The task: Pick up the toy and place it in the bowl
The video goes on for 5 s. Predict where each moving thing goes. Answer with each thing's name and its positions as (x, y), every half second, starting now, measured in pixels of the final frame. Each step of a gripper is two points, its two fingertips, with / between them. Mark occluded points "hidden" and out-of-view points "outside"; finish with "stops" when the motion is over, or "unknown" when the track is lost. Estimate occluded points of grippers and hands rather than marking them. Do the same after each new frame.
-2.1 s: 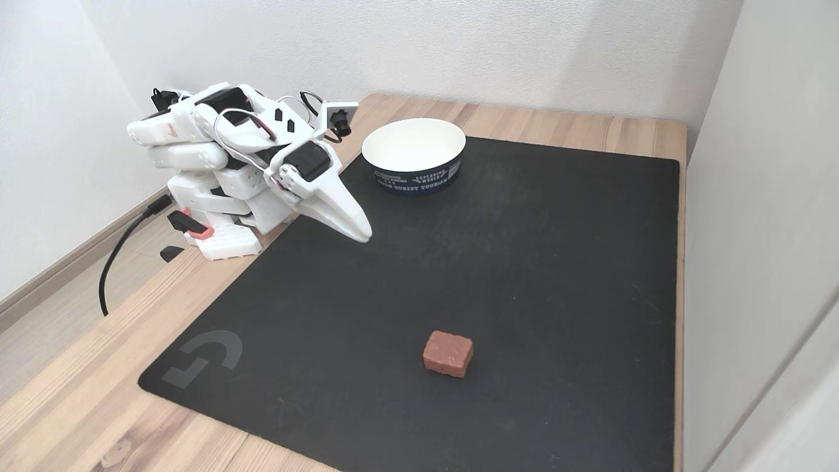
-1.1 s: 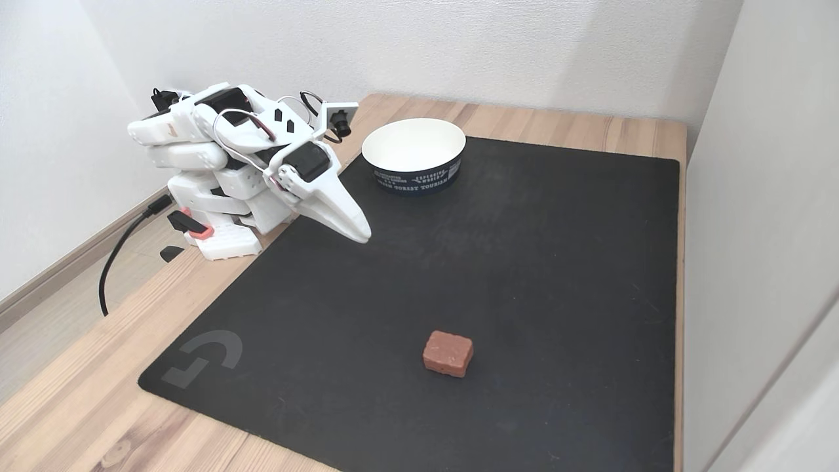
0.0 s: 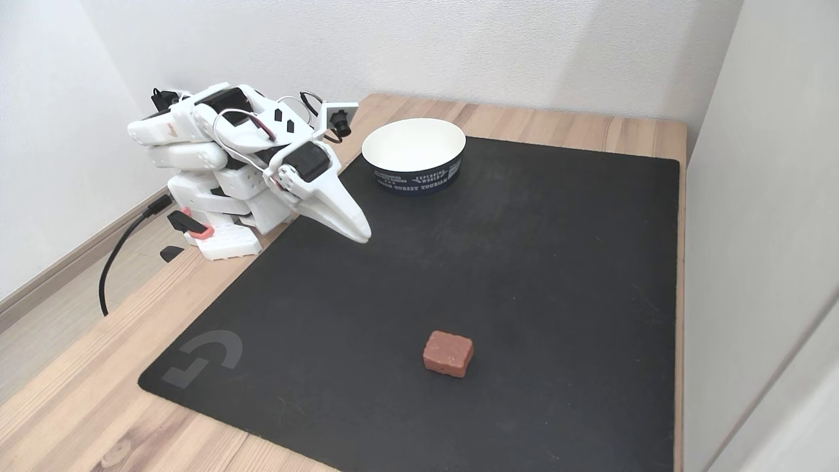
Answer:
gripper: (367, 241)/(367, 241) (367, 241)/(367, 241) (362, 246)/(363, 246) (347, 211)/(347, 210) (326, 243)/(326, 243) (382, 306)/(382, 306) (440, 356)/(440, 356) (448, 351)/(448, 351) (442, 342)/(442, 343) (443, 327)/(443, 327) (445, 326)/(446, 326)

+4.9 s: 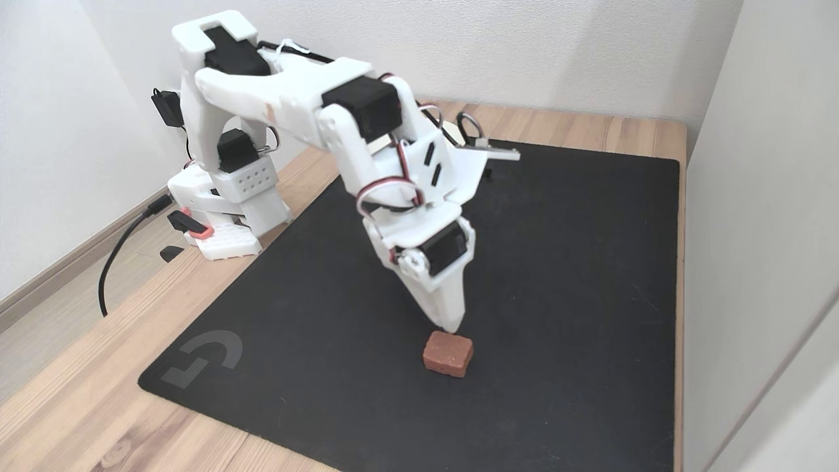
reddish-brown toy brick: (448, 354) (448, 354) (448, 354) (448, 354) (448, 354) (448, 354) (448, 354) (442, 353) (498, 282) (508, 166) (450, 105)
gripper: (446, 325)/(446, 325) (443, 324)/(443, 324) (434, 322)/(436, 322) (420, 319)/(477, 329) (405, 327)/(460, 342) (416, 355)/(469, 373) (416, 359)/(468, 378) (419, 361)/(432, 366) (478, 328)/(492, 331) (515, 165)/(525, 161) (439, 114)/(445, 111)

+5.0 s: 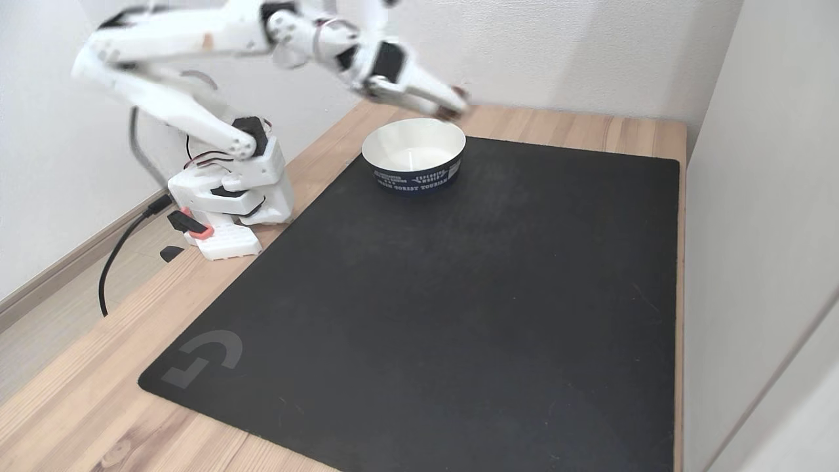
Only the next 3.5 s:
reddish-brown toy brick: (452, 104) (416, 123) (399, 132) (434, 159) stops
gripper: (446, 113)/(451, 110) (401, 129)/(407, 127) (396, 138)/(405, 136) (398, 143)/(409, 140) (415, 154)/(415, 154) (380, 222)/(380, 222) (370, 238)/(370, 238) (370, 238)/(370, 238)

